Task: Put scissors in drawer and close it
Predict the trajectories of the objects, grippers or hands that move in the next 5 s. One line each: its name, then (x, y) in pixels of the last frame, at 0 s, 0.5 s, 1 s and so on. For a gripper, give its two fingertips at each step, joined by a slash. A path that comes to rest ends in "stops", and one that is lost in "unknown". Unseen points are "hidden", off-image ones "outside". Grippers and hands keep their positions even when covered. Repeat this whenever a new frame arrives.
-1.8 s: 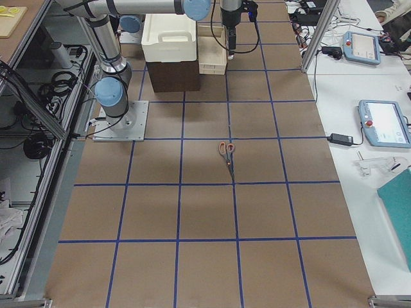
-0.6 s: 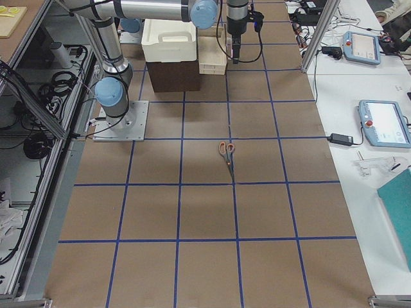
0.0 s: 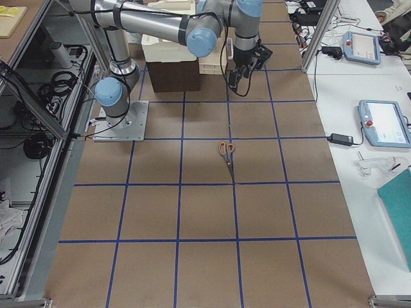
orange-handled scissors: (228, 157) (228, 157) (228, 157) (228, 157) (228, 157) (228, 157) (228, 157) (228, 157) (229, 157) (229, 157) (231, 146)
robot's right gripper: (246, 81)/(234, 92) (247, 113)/(228, 119) (240, 140)/(221, 144) (234, 153)/(216, 157) (237, 159)/(219, 162) (236, 160)/(221, 162) (234, 160)/(222, 161) (234, 159)/(224, 160) stops

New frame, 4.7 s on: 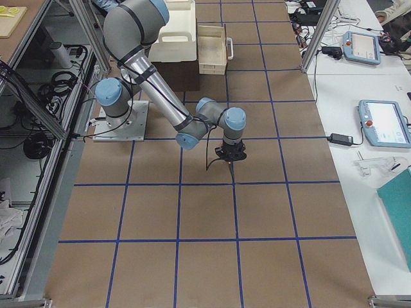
orange-handled scissors: (229, 157) (233, 138) (236, 119) (239, 96) (236, 62) (229, 46) (223, 39) (220, 40) (218, 41) (215, 43) (213, 44)
robot's right gripper: (231, 158)/(225, 159) (235, 155)/(229, 156) (241, 134)/(235, 135) (243, 96)/(237, 97) (240, 63)/(234, 64) (233, 47)/(227, 48) (224, 39)/(219, 40) (224, 42)/(218, 42) (221, 43)/(216, 43) (220, 45)/(215, 44) (216, 46)/(211, 46)

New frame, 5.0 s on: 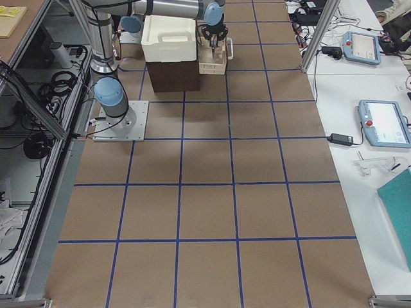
robot's left gripper: outside outside outside outside outside outside outside/(232, 5) (238, 13)/(242, 21) (240, 27)/(245, 36) (239, 37)/(243, 46) (236, 44)/(240, 53)
robot's right gripper: (216, 46)/(211, 46) (213, 48)/(208, 48) (212, 51)/(207, 50) (212, 52)/(206, 51) (217, 48)/(205, 47) (224, 39)/(210, 39) (232, 41)/(217, 44) (231, 37)/(220, 47) (226, 32)/(223, 44) stops

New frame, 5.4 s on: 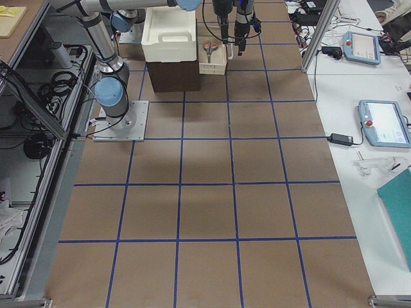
orange-handled scissors: (210, 50) (210, 50) (208, 50) (204, 50) (200, 50) hidden hidden hidden hidden hidden hidden
wooden drawer with white handle: (213, 49) (213, 49) (211, 49) (207, 49) (202, 49) (196, 49) (190, 48) (184, 48) stops
robot's left gripper: (236, 46)/(239, 56) (234, 48)/(237, 57) (231, 47)/(233, 57) (225, 43)/(227, 53) (221, 44)/(223, 53) (215, 43)/(216, 53) (207, 45)/(209, 55) (203, 45)/(205, 55) (209, 46)/(211, 56) (220, 39)/(222, 49) (218, 18)/(219, 28)
robot's right gripper: (225, 30)/(226, 44) (225, 30)/(226, 44) (224, 31)/(225, 45) (223, 32)/(225, 45) (223, 32)/(225, 45) (223, 33)/(225, 46) (223, 33)/(225, 46) (223, 34)/(225, 47) (222, 37)/(225, 49) stops

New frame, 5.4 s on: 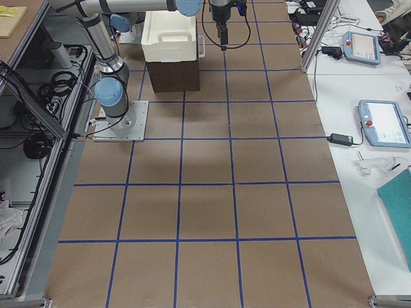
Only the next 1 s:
robot's left gripper: (210, 4)/(212, 12) outside/(210, 4) outside

